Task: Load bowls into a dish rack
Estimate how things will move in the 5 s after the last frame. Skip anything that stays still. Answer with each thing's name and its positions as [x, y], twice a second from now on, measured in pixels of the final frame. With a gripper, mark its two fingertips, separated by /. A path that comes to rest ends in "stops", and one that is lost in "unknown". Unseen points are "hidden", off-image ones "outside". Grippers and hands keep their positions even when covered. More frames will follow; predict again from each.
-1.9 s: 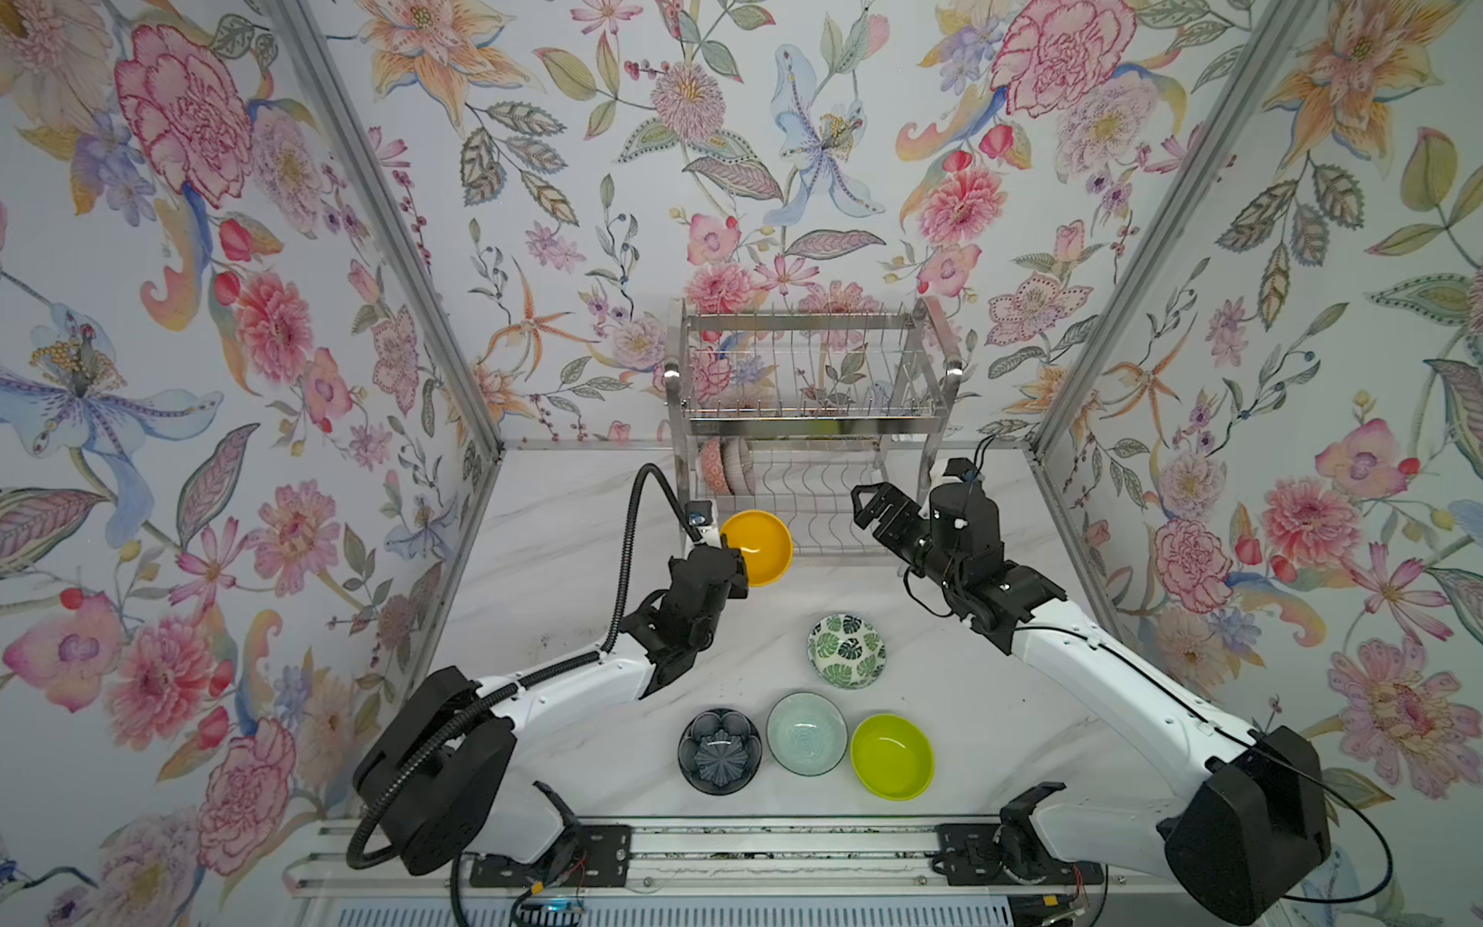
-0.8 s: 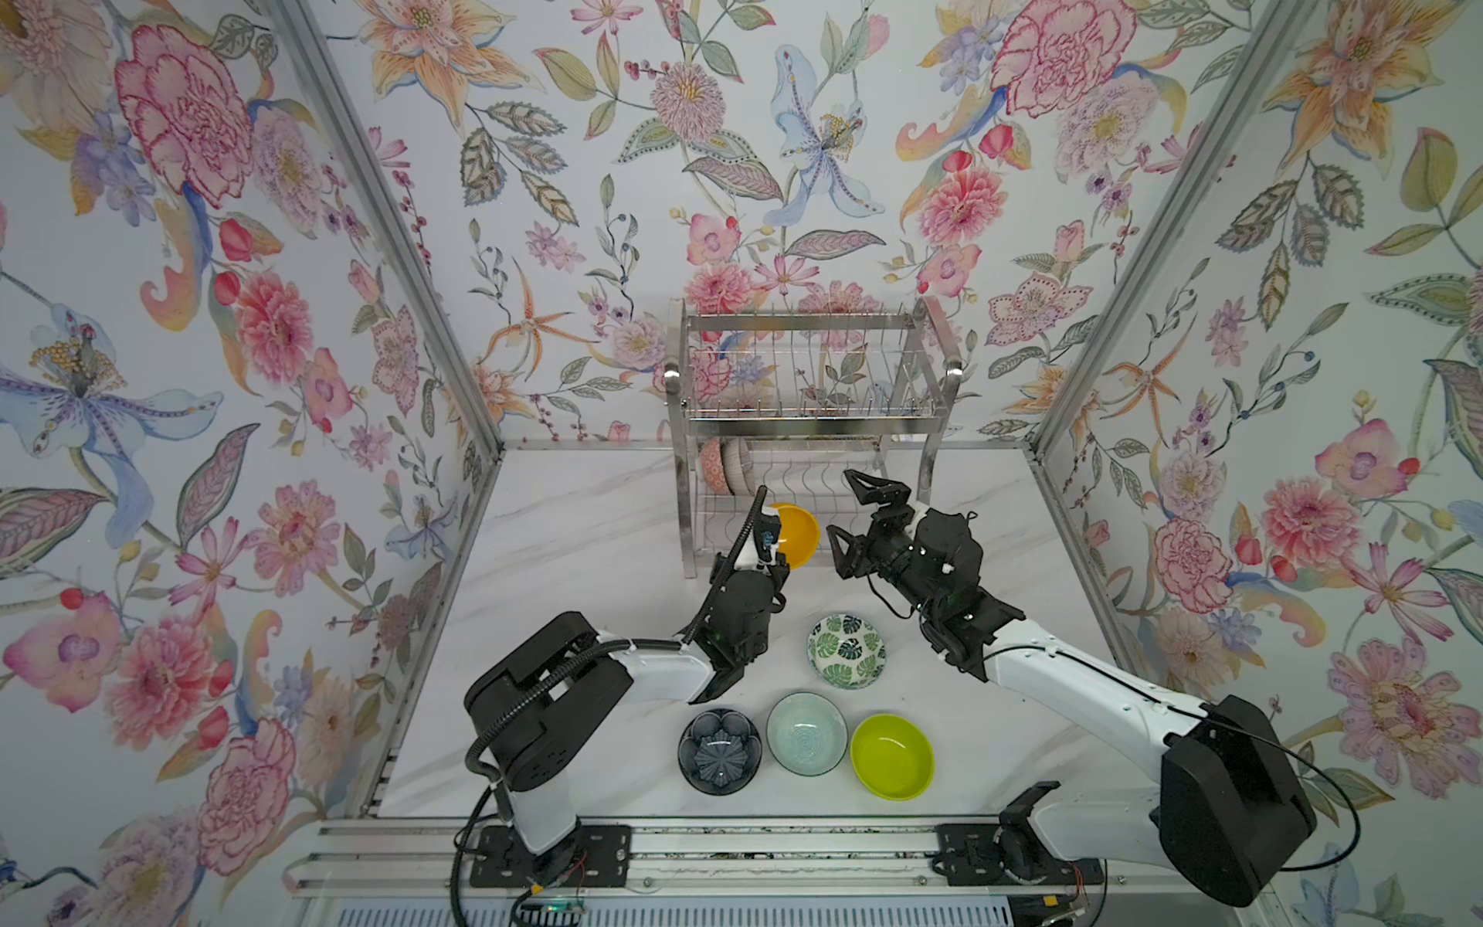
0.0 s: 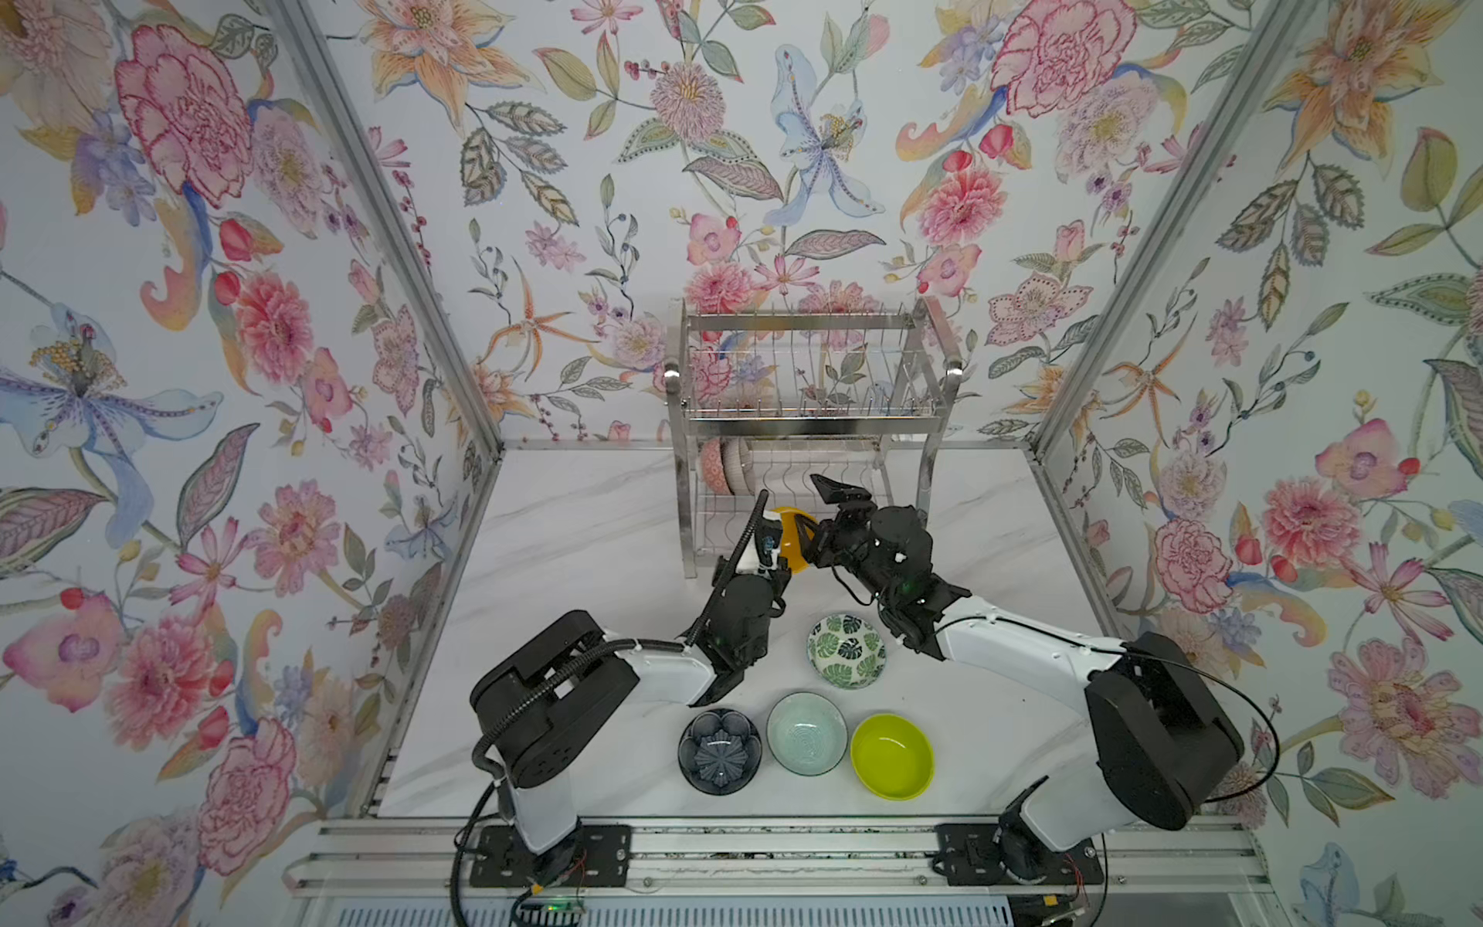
yellow bowl: [790, 540] [786, 536] [791, 526] [813, 521] [824, 508] [820, 492] [806, 473] [783, 457] [773, 457] stops
robot's left gripper: [754, 525]/[760, 526] [751, 525]/[757, 527] [739, 531]/[765, 536] [716, 532]/[779, 543] [705, 553]/[766, 566] [713, 547]/[772, 554] [724, 537]/[775, 535] [736, 544]/[783, 541] [731, 541]/[778, 537] stops
robot's right gripper: [814, 476]/[798, 514] [790, 498]/[786, 507] [797, 492]/[796, 495] [821, 495]/[820, 498] [826, 493]/[826, 496] [810, 476]/[811, 478] [792, 459]/[793, 460] [772, 450]/[773, 450] [759, 460]/[759, 460] stops

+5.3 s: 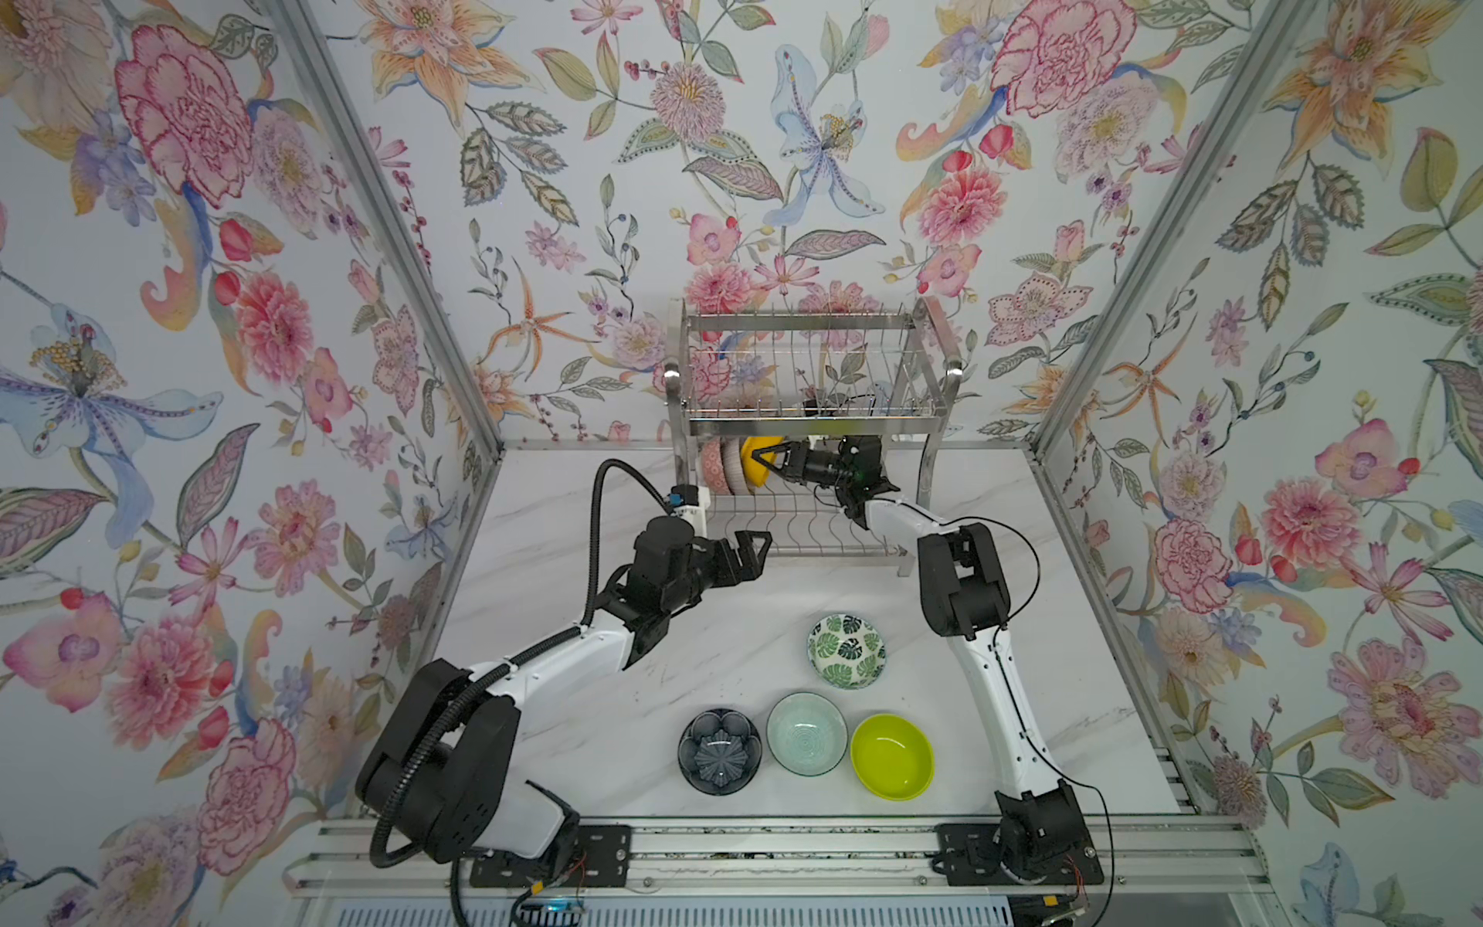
robot's right gripper: [751, 454]/[752, 455] [750, 455]/[751, 455] [749, 457]/[749, 457] [748, 462]/[748, 462] [751, 463]/[752, 464] [752, 464]/[754, 467] [751, 464]/[754, 467] [753, 470]/[758, 476] [759, 468]/[769, 477] [772, 477]/[787, 485] [778, 507]/[808, 510]

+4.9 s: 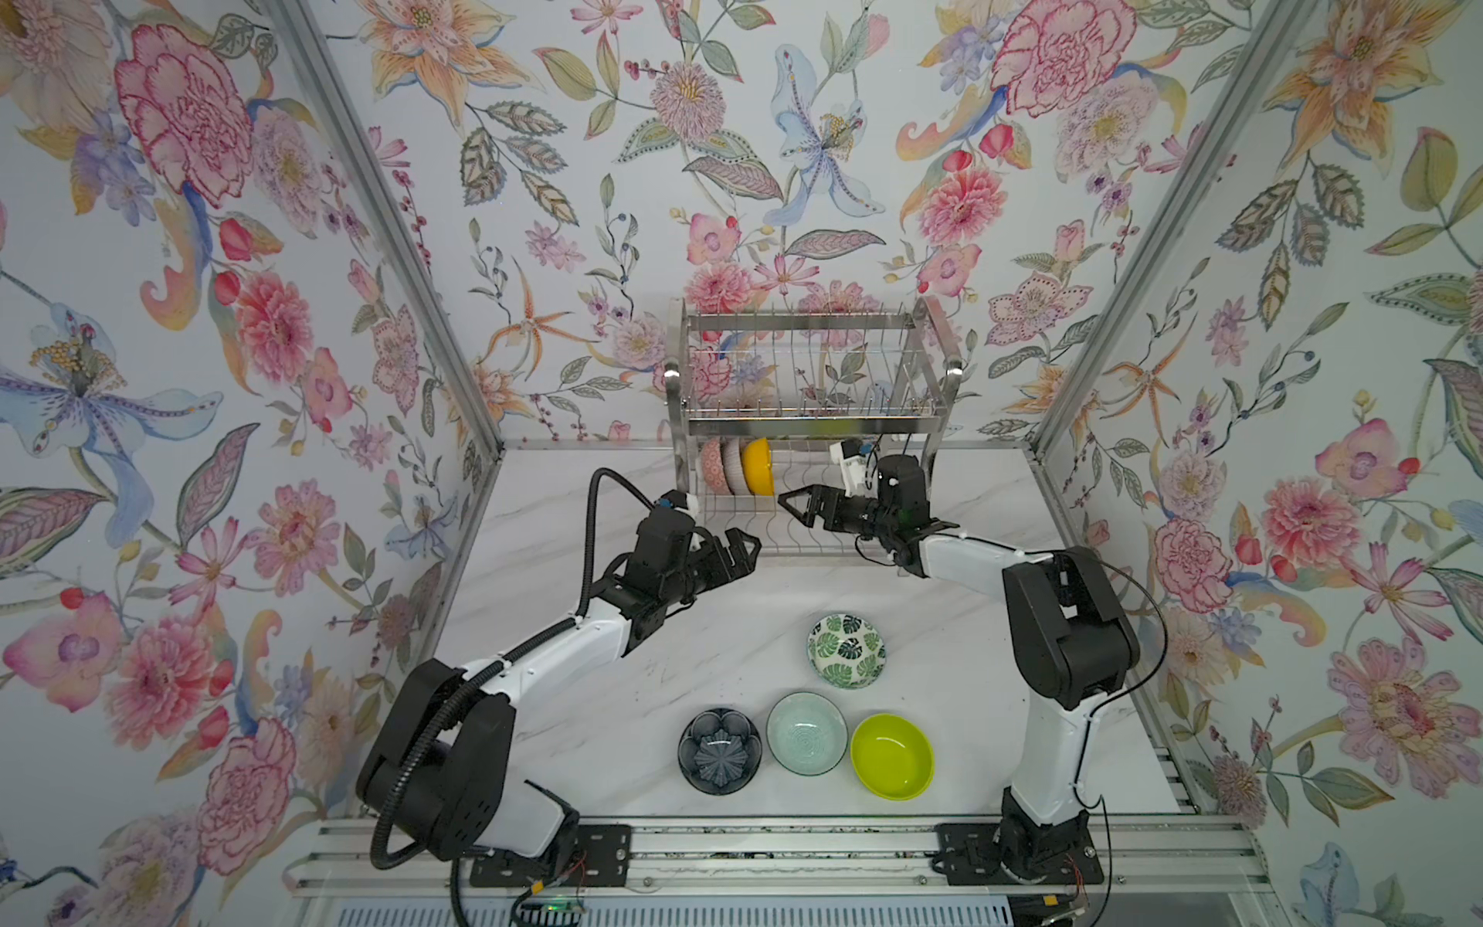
green leaf-patterned bowl: [846, 649] [846, 649] [846, 648] [846, 645] [846, 643] [846, 601] [822, 563] [795, 547] [786, 541] stops
robot's left gripper: [713, 562]/[758, 544] [705, 575]/[748, 557] [744, 585]/[787, 573] [756, 594]/[799, 582] [756, 594]/[799, 583] [751, 586]/[799, 581] [754, 571]/[799, 571] [755, 562]/[788, 560] [765, 548]/[772, 547] [761, 539]/[766, 538] [753, 539]/[757, 538]
robot's right gripper: [779, 499]/[806, 504] [805, 556]/[851, 554] [853, 627]/[891, 627] [863, 648]/[882, 650] [868, 646]/[871, 647] [876, 603]/[878, 604] [852, 558]/[854, 558] [824, 540]/[826, 539] [814, 532]/[817, 532] [807, 530]/[817, 529] [789, 534]/[812, 532]

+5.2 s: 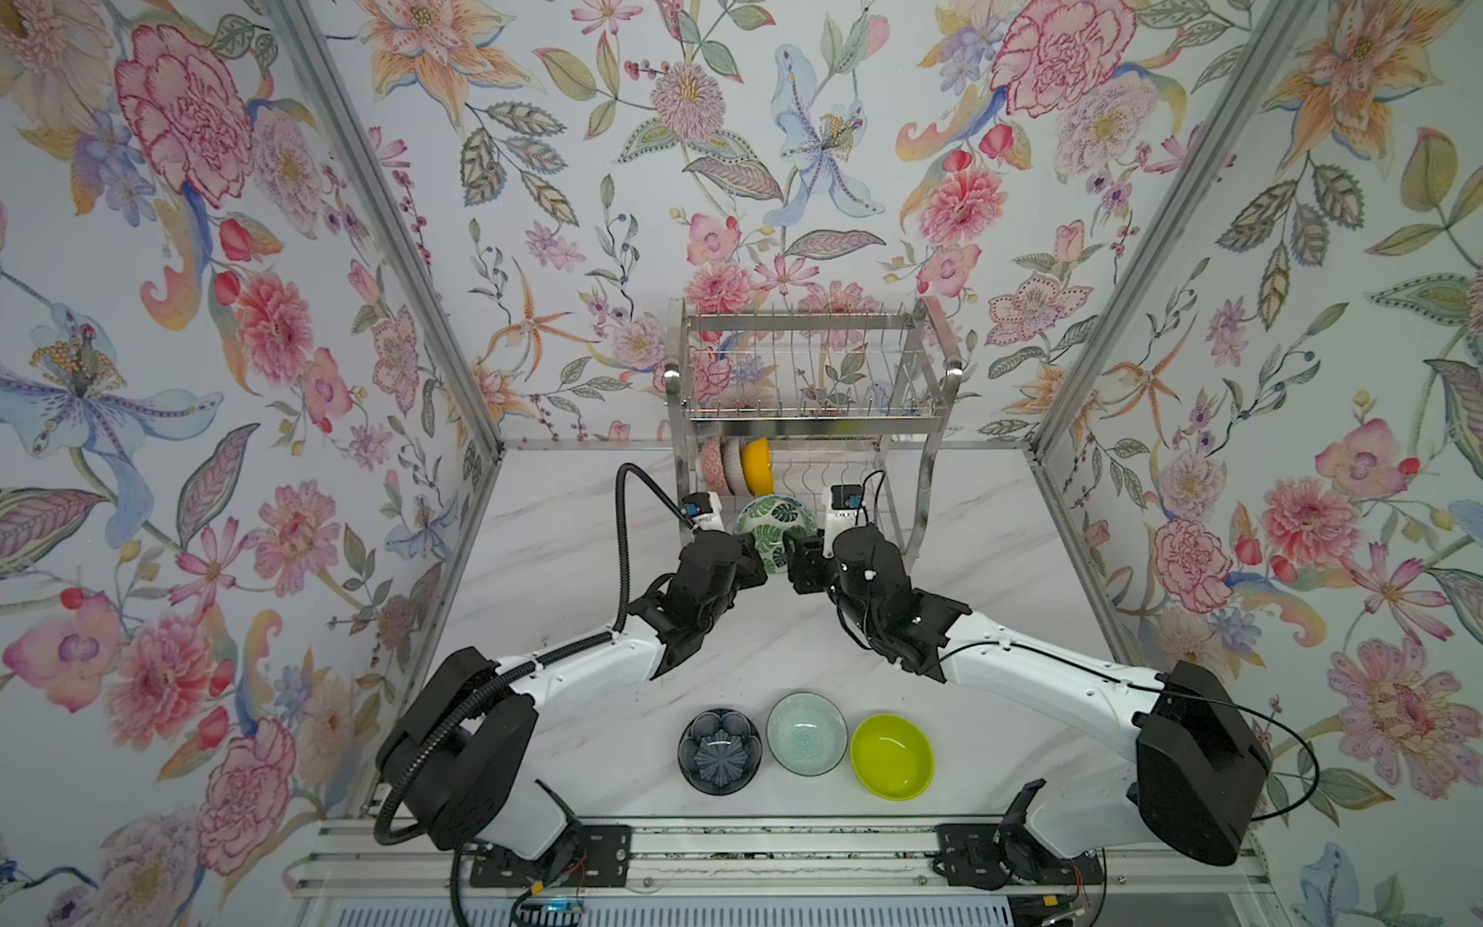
green leaf-patterned bowl: [776, 533] [769, 531] [769, 528] [799, 528] stops
robot's left gripper: [749, 539]/[753, 538] [739, 536]/[743, 534] [731, 530]/[736, 529] [758, 524]/[763, 525] [760, 520]/[765, 520] [765, 522]/[770, 523] [764, 524]/[769, 525] [767, 523]/[772, 524] [762, 524]/[770, 526] [751, 527]/[789, 534] [739, 532]/[800, 543]
robot's right gripper: [784, 536]/[812, 533] [793, 531]/[840, 535] [865, 494]/[892, 527] [863, 495]/[855, 544] [839, 496]/[825, 538] [823, 483]/[808, 517] [819, 489]/[809, 509] [812, 496]/[807, 505] [806, 500]/[804, 502] [812, 499]/[811, 501] [819, 501]/[818, 503]

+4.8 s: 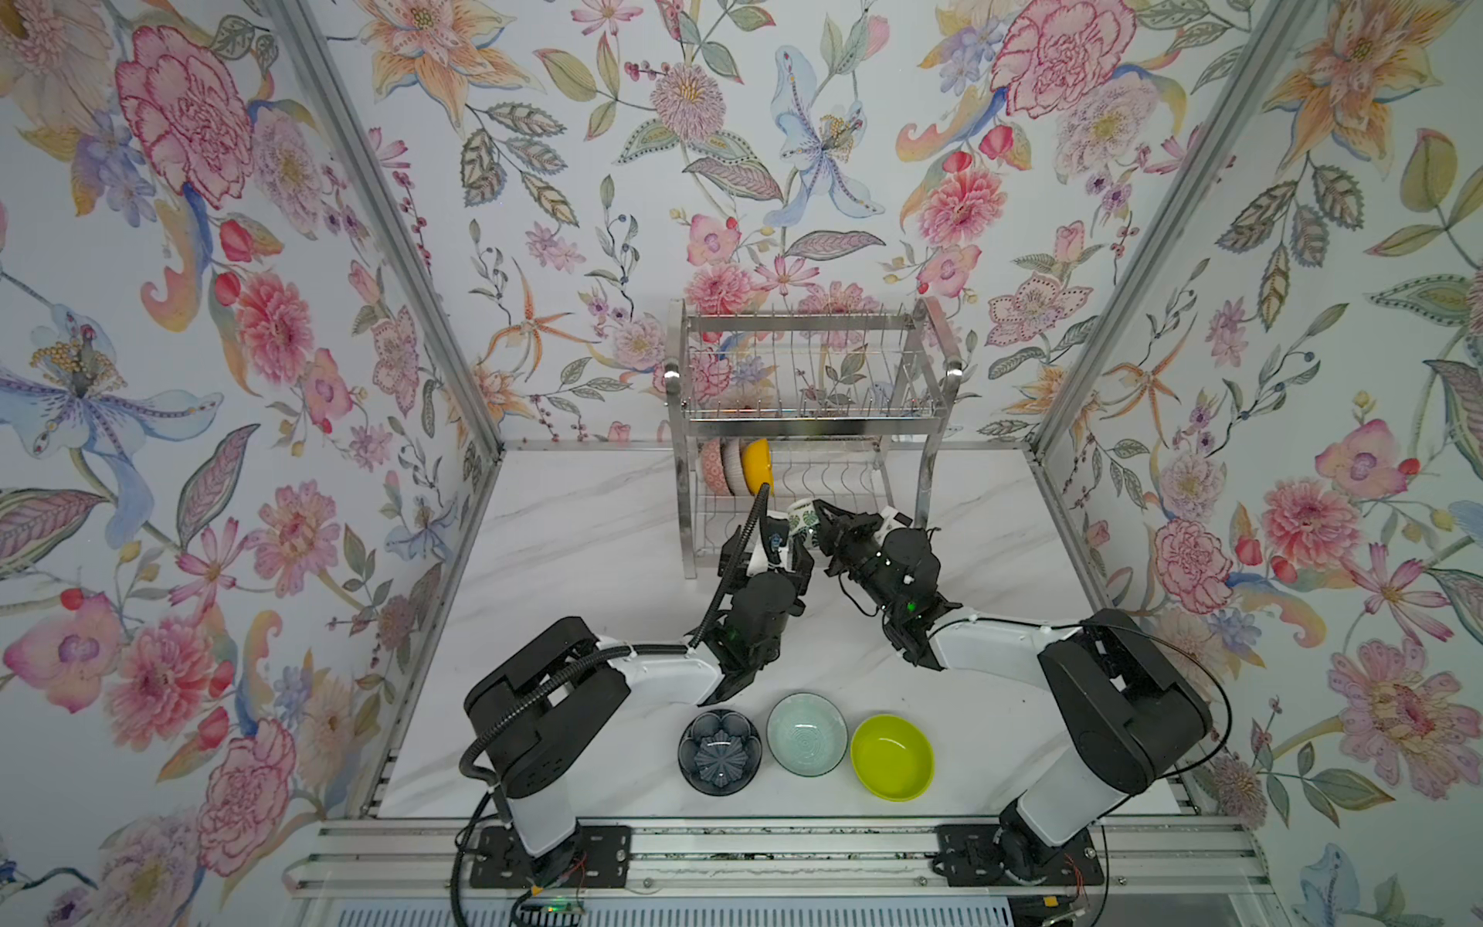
green leaf-patterned bowl: [809, 524] [811, 531] [818, 512] [809, 496] [806, 477] [797, 466] [790, 461] stops
robot's left gripper: [743, 529]/[797, 538] [728, 532]/[790, 541] [690, 524]/[746, 518] [700, 525]/[746, 507] [714, 532]/[754, 511] stops
robot's right gripper: [815, 501]/[815, 503] [818, 506]/[817, 508] [812, 496]/[813, 497] [793, 491]/[794, 491] [794, 477]/[795, 477] [784, 465]/[785, 465] [781, 459]/[781, 459] stops

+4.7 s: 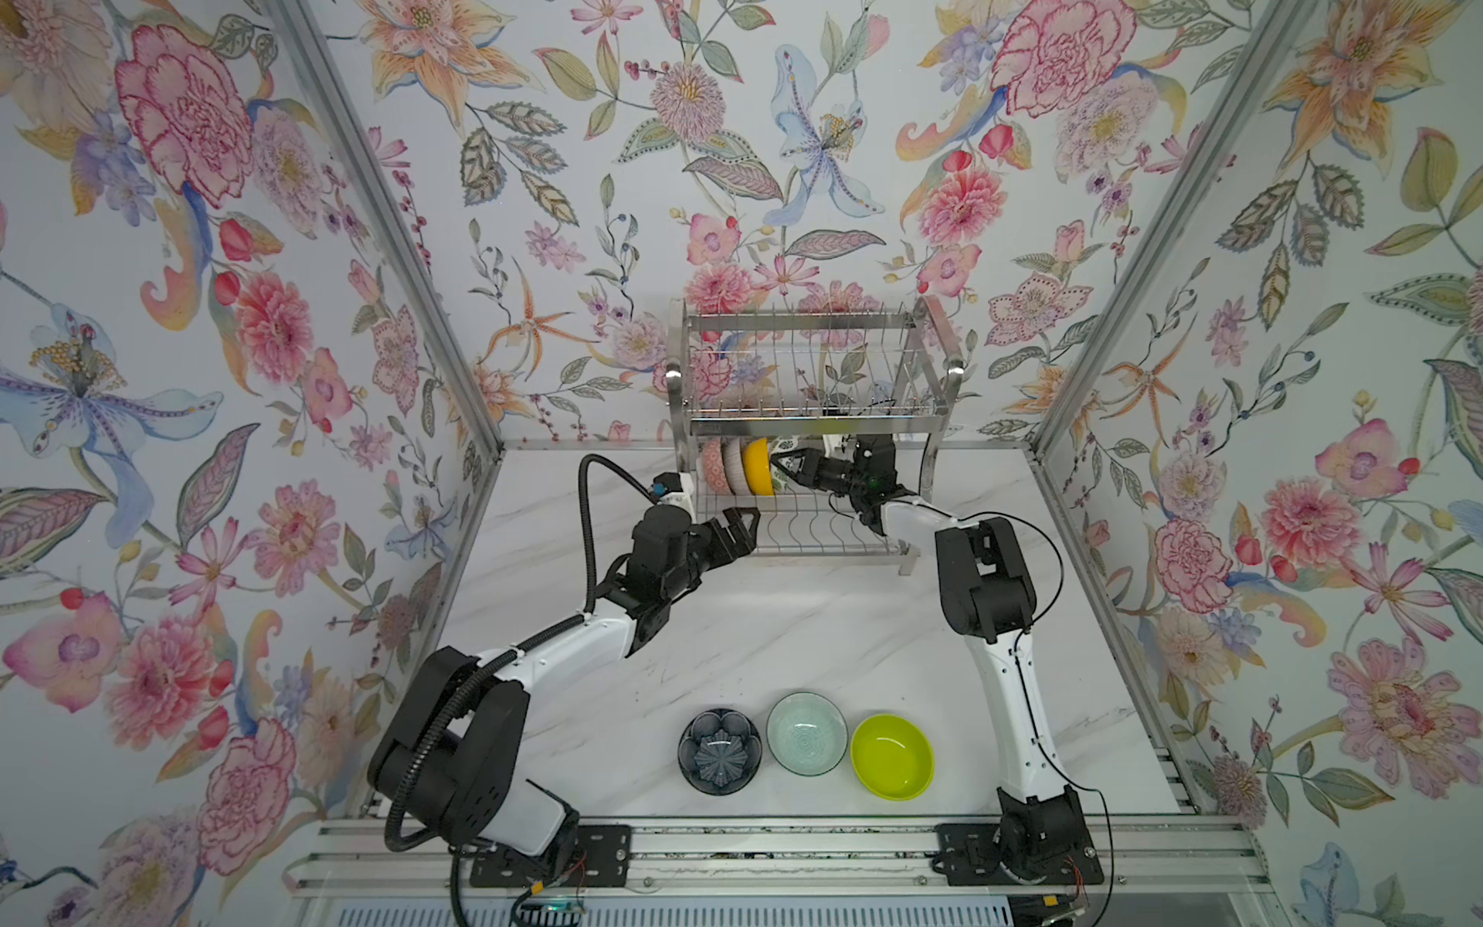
pale mint bowl: [806, 732] [806, 732] [806, 732] [806, 732] [806, 732] [806, 732] [806, 732] [806, 732] [816, 706] [827, 673] [839, 640]
robot's left gripper: [714, 529]/[757, 513] [714, 529]/[757, 512] [714, 529]/[757, 512] [712, 532]/[755, 514] [687, 534]/[732, 507] [651, 576]/[702, 550] [676, 603]/[724, 581] [704, 606]/[753, 591] [699, 608]/[749, 592] [694, 607]/[746, 593] [709, 597]/[767, 592]
robot's right gripper: [772, 458]/[774, 459] [774, 455]/[780, 458] [778, 454]/[789, 457] [777, 472]/[797, 475] [763, 510]/[798, 504] [780, 537]/[829, 526] [822, 602]/[868, 593] [817, 675]/[845, 666] [815, 701]/[832, 694] [818, 703]/[822, 701] [866, 639]/[869, 639]

